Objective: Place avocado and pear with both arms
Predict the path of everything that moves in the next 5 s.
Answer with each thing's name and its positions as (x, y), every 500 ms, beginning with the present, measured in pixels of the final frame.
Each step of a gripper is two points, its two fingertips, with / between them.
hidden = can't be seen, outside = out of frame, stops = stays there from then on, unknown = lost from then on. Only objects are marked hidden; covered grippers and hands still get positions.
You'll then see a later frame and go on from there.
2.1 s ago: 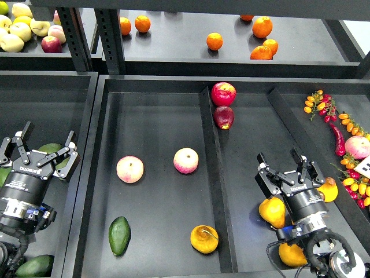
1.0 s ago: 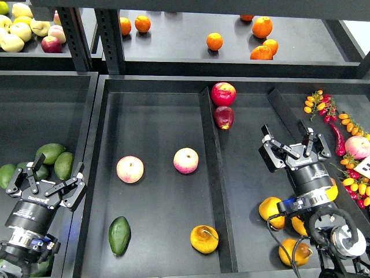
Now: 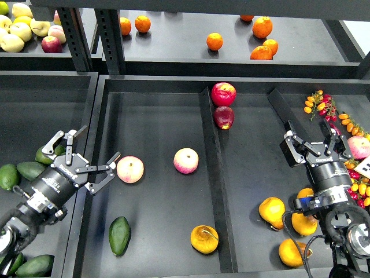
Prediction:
dark green avocado: (119, 236) (119, 236) (119, 236) (119, 236) (119, 236) (119, 236) (119, 236) (119, 236) (121, 237) (123, 238) (104, 191)
robot's left gripper: (106, 124)/(131, 153) (136, 127)/(136, 164) (145, 144)/(121, 168) (140, 191)/(107, 202) (133, 210)/(100, 216) (131, 232)/(98, 238) (132, 229)/(100, 235) (127, 226)/(96, 232) (128, 231)/(103, 235) (124, 227)/(114, 229) (126, 181)/(116, 184)
robot's right gripper: (319, 124)/(288, 124) (317, 111)/(286, 111) (305, 81)/(275, 81) (296, 79)/(267, 80) (297, 83)/(268, 83) (297, 85)/(268, 86) (297, 90)/(268, 90) (297, 94)/(268, 94) (297, 95)/(268, 95) (297, 98)/(269, 98) (295, 98)/(266, 98)

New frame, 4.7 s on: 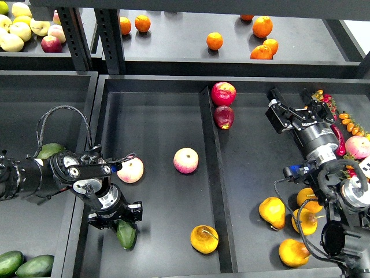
dark green avocado: (126, 233) (87, 158) (36, 160) (17, 185) (19, 207) (30, 208) (34, 209) (32, 209) (33, 210) stops
robot's left gripper: (127, 214)/(117, 216) (102, 149)/(92, 153) (22, 143)/(12, 150) (8, 188)/outside (20, 201)/(8, 210) (31, 201)/(18, 210) (36, 200)/(18, 213) (39, 190)/(11, 210) (18, 131)/(2, 159) (8, 91)/(15, 124) outside/(17, 147)
robot's right gripper: (297, 98)/(269, 98) (294, 98)/(266, 98) (276, 81)/(246, 85) (271, 66)/(241, 72) (269, 69)/(239, 76) (269, 68)/(239, 75) (269, 70)/(239, 77) (268, 71)/(238, 78) (260, 87)/(231, 94) (252, 113)/(225, 121) (253, 130)/(226, 142)

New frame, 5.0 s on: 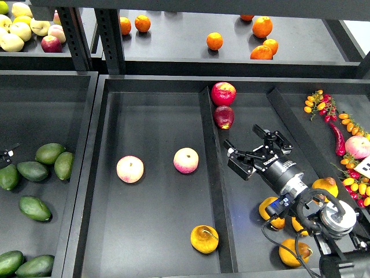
yellow pear: (205, 239) (205, 239) (205, 239) (205, 239) (205, 239) (205, 239) (205, 239) (204, 240) (203, 241) (201, 231) (227, 192)
robot's left gripper: outside/(17, 147) (4, 140)/(35, 161) (29, 166)/(62, 181) (41, 174)/(74, 184) (37, 171)/(70, 181) stops
robot's right gripper: (253, 131)/(226, 142) (263, 145)/(241, 165) (242, 149)/(229, 179) (223, 170)/(220, 205) (220, 216)/(225, 250) (211, 217)/(214, 250) (210, 225)/(214, 256) (206, 225)/(210, 251) (207, 234)/(208, 242) (205, 226)/(205, 232) (208, 192)/(207, 197)

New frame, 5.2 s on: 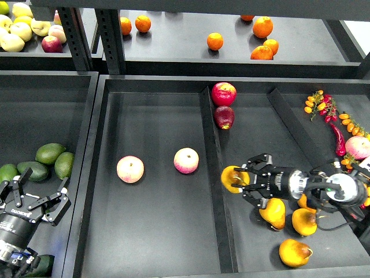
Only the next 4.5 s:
yellow pear: (235, 179) (267, 204) (263, 224) (261, 239) (260, 236) stops
yellow pear with brown tip: (272, 212) (272, 212) (279, 209) (272, 203) stops
robot's left gripper: (38, 171)/(71, 181) (39, 171)/(73, 181) (39, 171)/(73, 181) (41, 171)/(74, 182) (41, 172)/(74, 183) (41, 171)/(74, 182) (42, 171)/(76, 182) (54, 147)/(86, 159) (67, 150)/(97, 162) (56, 151)/(89, 164)
robot's right gripper: (226, 178)/(225, 183) (272, 202)/(271, 208) (268, 223)/(267, 229) (271, 226)/(269, 249) (271, 204)/(265, 235) (284, 147)/(268, 174) (255, 124)/(231, 142) (259, 127)/(233, 141) (270, 139)/(242, 148) (285, 166)/(254, 174)

